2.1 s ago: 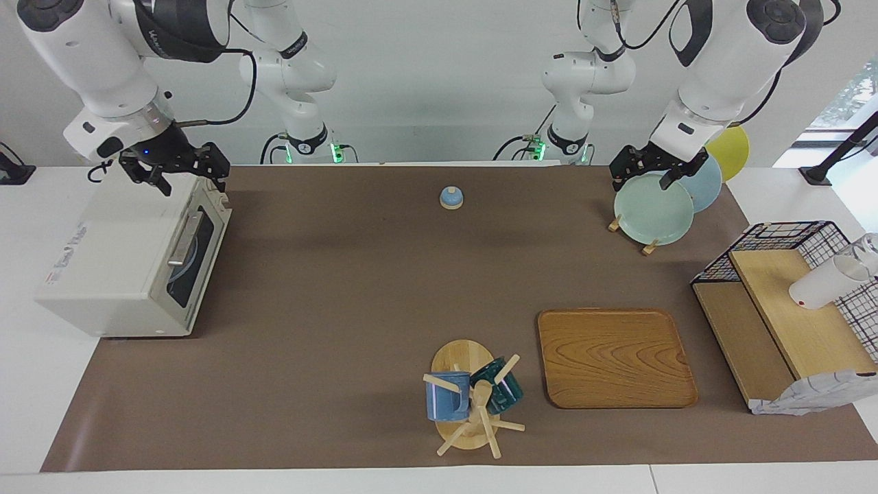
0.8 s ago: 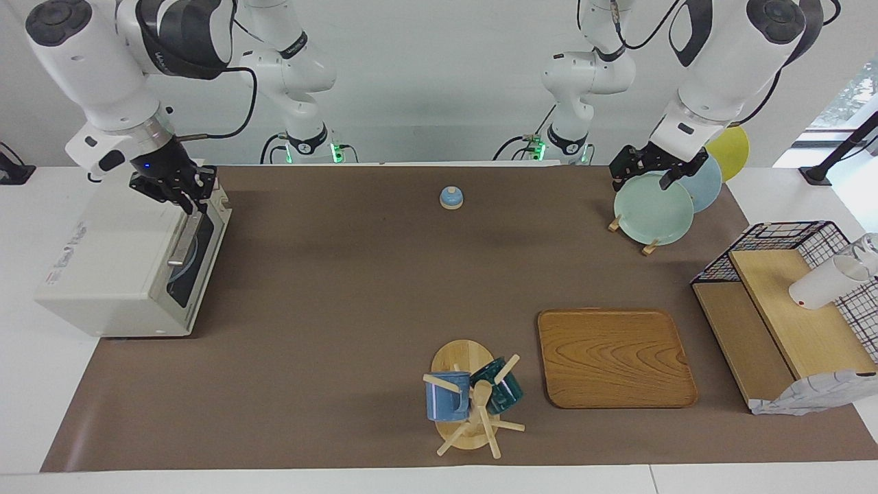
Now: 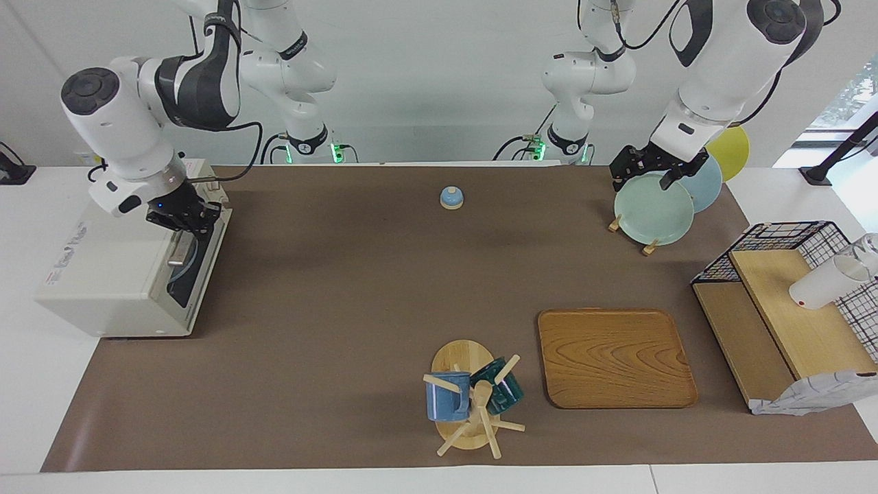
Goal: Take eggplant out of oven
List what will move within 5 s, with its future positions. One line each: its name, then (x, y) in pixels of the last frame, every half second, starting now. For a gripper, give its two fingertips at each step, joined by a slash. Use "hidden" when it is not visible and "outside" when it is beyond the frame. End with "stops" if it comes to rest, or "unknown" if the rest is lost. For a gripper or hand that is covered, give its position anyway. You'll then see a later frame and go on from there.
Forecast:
toaster oven door: (196, 262) (196, 262) (196, 262) (206, 262) (225, 267) (237, 276) stops
light blue plate: (178, 257) (178, 257) (178, 257) (178, 257) (182, 257) (188, 258) (191, 258) (193, 258) (196, 261) (221, 265) (334, 256)
dark purple eggplant: hidden hidden hidden hidden (180, 255) (191, 256) (193, 257) (193, 258) (195, 261) (217, 265) (316, 258)
robot's right gripper: (202, 237)/(203, 237) (194, 236)/(195, 236) (188, 231)/(189, 231) (206, 235)/(207, 235) (263, 263)/(264, 263) (280, 281)/(280, 281) (287, 277)/(288, 277) (232, 256)/(248, 256) (231, 262)/(244, 262) (256, 254)/(257, 253) (379, 242)/(381, 241)

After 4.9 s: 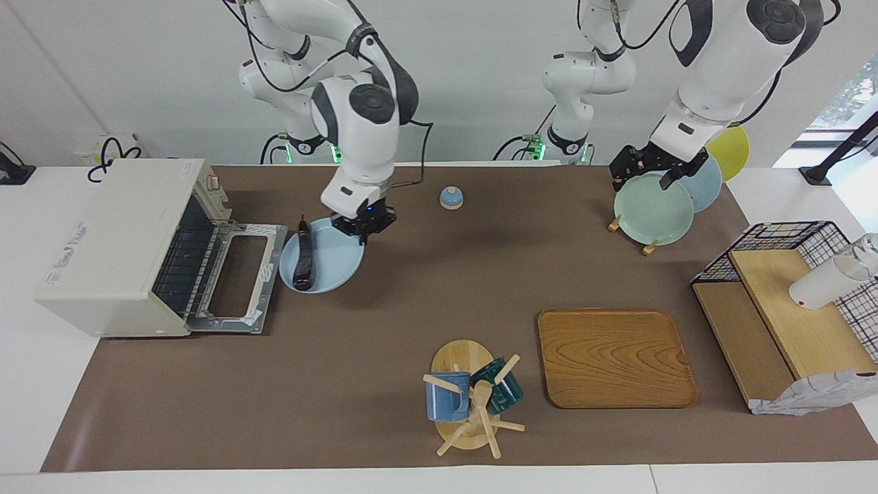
toaster oven door: (239, 277) (239, 277) (239, 277) (239, 277) (239, 277) (239, 277) (239, 277) (239, 277) (234, 274) (213, 265) (197, 262)
light blue plate: (321, 255) (440, 267) (452, 273) stops
dark purple eggplant: (303, 257) (422, 266) (436, 269) (439, 270) (439, 270) (439, 270) (439, 270) (439, 270) (439, 270) (439, 270) (449, 274)
robot's left gripper: (619, 187)/(663, 185) (619, 187)/(663, 185) (619, 187)/(663, 185) (619, 187)/(663, 185) (620, 187)/(663, 185) (593, 193)/(638, 195) (495, 223)/(537, 234) (432, 255)/(468, 267) (426, 259)/(460, 272) (425, 260)/(454, 271) (442, 271)/(453, 274)
robot's right gripper: (366, 243)/(367, 243) (477, 260)/(478, 260) (486, 269)/(490, 269) (468, 275)/(473, 275) (308, 265)/(308, 265) (295, 269)/(296, 269) (287, 274)/(288, 274) (279, 277)/(280, 277) (274, 272)/(275, 272) (237, 253)/(238, 253) (185, 235)/(186, 235)

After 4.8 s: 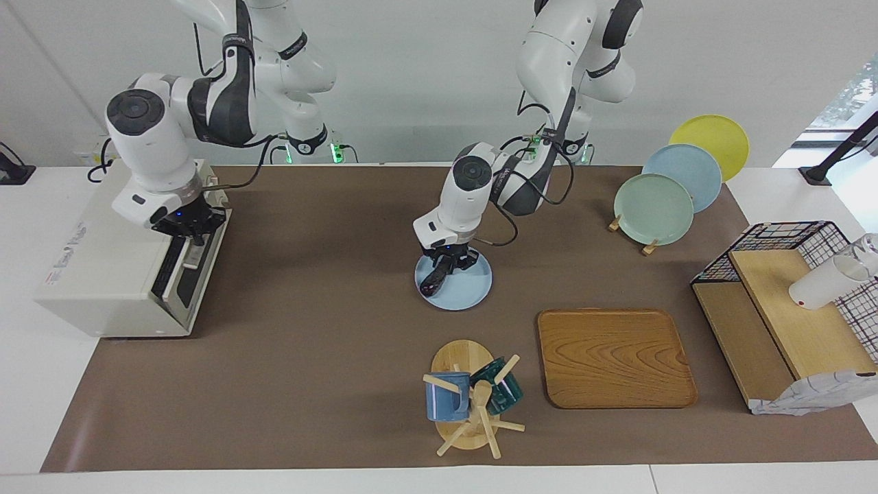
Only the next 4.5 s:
dark purple eggplant: (439, 270) (469, 281) (552, 297) (605, 329) (621, 353) stops
robot's left gripper: (433, 266)/(451, 272) (466, 275)/(477, 279) (555, 289)/(567, 289) (594, 320)/(605, 319) (614, 347)/(625, 345) (613, 345)/(641, 342) (639, 289)/(681, 285) (641, 211)/(685, 208) (623, 191)/(666, 188) (628, 182)/(672, 179)
robot's right gripper: (200, 241)/(200, 241) (181, 209)/(185, 209) (174, 202)/(208, 198) (178, 201)/(228, 197) stops

